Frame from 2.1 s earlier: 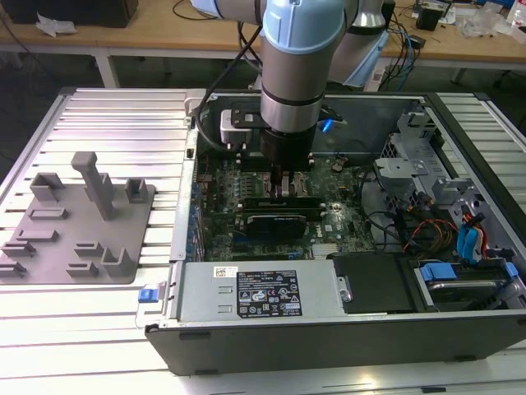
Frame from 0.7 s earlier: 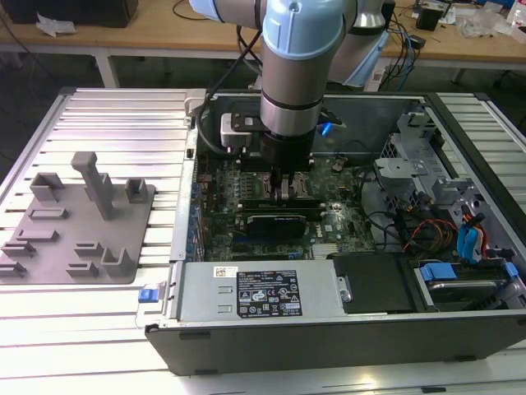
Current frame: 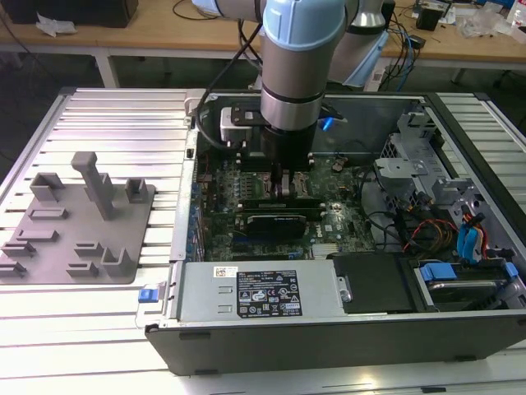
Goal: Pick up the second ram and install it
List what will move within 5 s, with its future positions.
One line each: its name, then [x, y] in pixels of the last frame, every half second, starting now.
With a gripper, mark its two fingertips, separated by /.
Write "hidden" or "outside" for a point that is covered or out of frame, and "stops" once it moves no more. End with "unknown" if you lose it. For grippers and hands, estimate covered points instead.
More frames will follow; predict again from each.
gripper: [273, 208]/[274, 211] [274, 204]/[275, 207] [280, 204]/[281, 207] [281, 205]/[281, 206] [281, 204]/[281, 204] [283, 203]/[283, 203] [284, 203]/[284, 203] [284, 203]/[284, 203] [285, 203]/[285, 203] [291, 203]/[291, 203] [298, 203]/[298, 203]

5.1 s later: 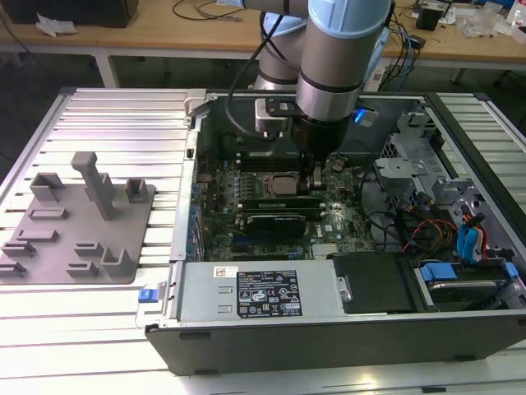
gripper: [300, 203]/[300, 203] [306, 203]/[306, 203] [309, 203]/[309, 203] [309, 205]/[309, 205] [310, 206]/[310, 206] [310, 207]/[310, 207] [309, 208]/[309, 208] [309, 209]/[309, 209] [311, 203]/[311, 203] [303, 202]/[303, 202] [287, 203]/[287, 203]

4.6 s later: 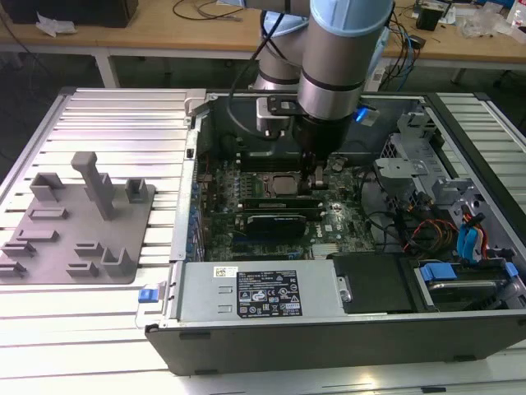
gripper: [300, 203]/[300, 203] [283, 203]/[283, 203] [266, 205]/[266, 205] [261, 206]/[261, 206] [261, 208]/[261, 208] [260, 209]/[260, 209] [260, 209]/[260, 209] [260, 210]/[260, 210] [260, 208]/[260, 208] [261, 204]/[261, 204] [270, 203]/[270, 203]

